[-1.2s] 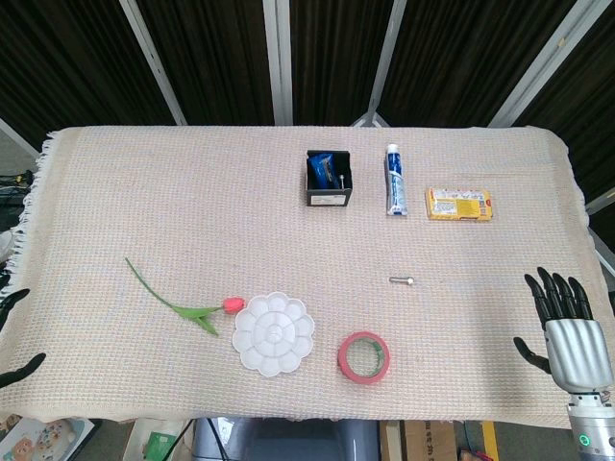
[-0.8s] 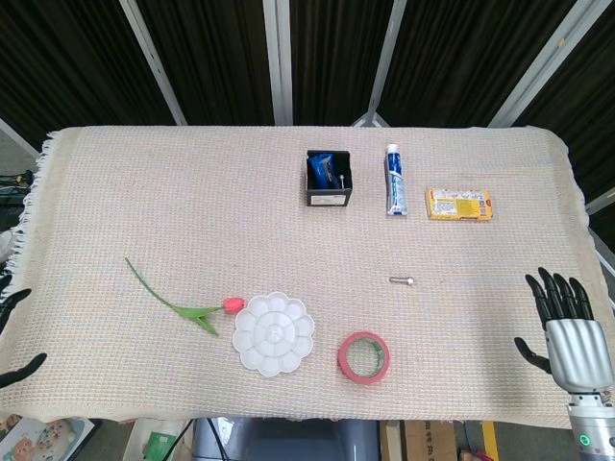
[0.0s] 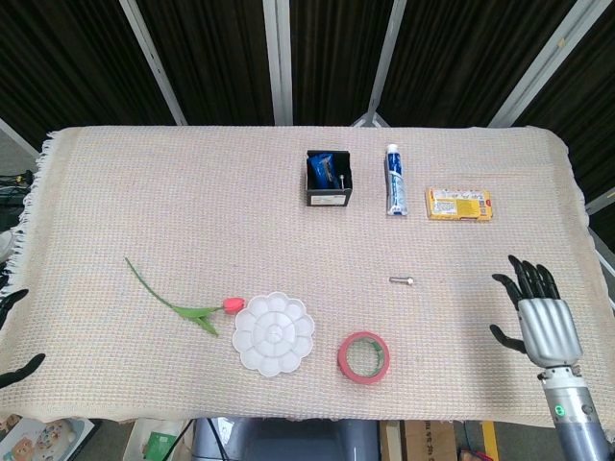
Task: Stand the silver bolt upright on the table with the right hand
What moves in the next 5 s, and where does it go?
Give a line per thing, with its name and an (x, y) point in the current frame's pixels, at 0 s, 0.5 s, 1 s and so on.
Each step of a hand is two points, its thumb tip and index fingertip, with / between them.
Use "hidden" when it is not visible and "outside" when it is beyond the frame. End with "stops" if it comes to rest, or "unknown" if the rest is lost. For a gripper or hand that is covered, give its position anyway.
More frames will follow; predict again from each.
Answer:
silver bolt: (402, 280) (402, 280) (402, 280) (402, 280) (402, 280) (402, 280) (402, 280) (402, 280) (401, 281) (397, 279) (392, 270)
right hand: (492, 327)/(493, 276) (430, 293)/(428, 259) (395, 279)/(396, 256) (397, 284)/(397, 263) (396, 285)/(397, 268) (394, 285)/(396, 271) (393, 284)/(395, 274) (394, 283)/(396, 276) (394, 284)/(396, 277) (391, 281)/(393, 274) (386, 272)/(389, 265)

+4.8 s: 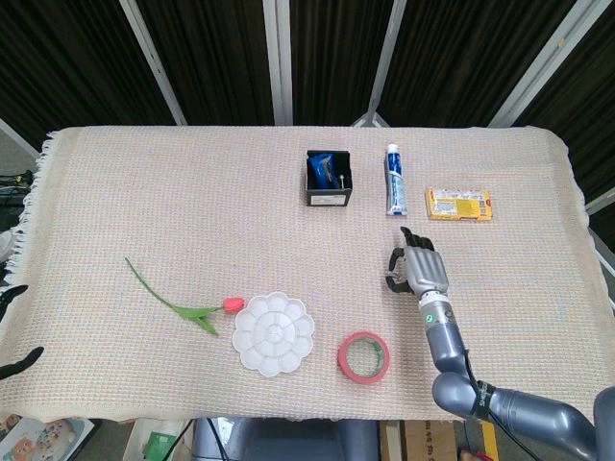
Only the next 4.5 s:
silver bolt: (395, 276) (388, 262) (391, 265) (395, 267) (397, 269) stops
right hand: (388, 278)/(391, 270) (383, 263)/(386, 256) (388, 267)/(392, 260) (392, 268)/(395, 262) (394, 270)/(398, 263) (396, 271)/(399, 263) (398, 274)/(398, 258) (434, 276)/(435, 242) (477, 316)/(477, 268) (488, 340)/(486, 288)

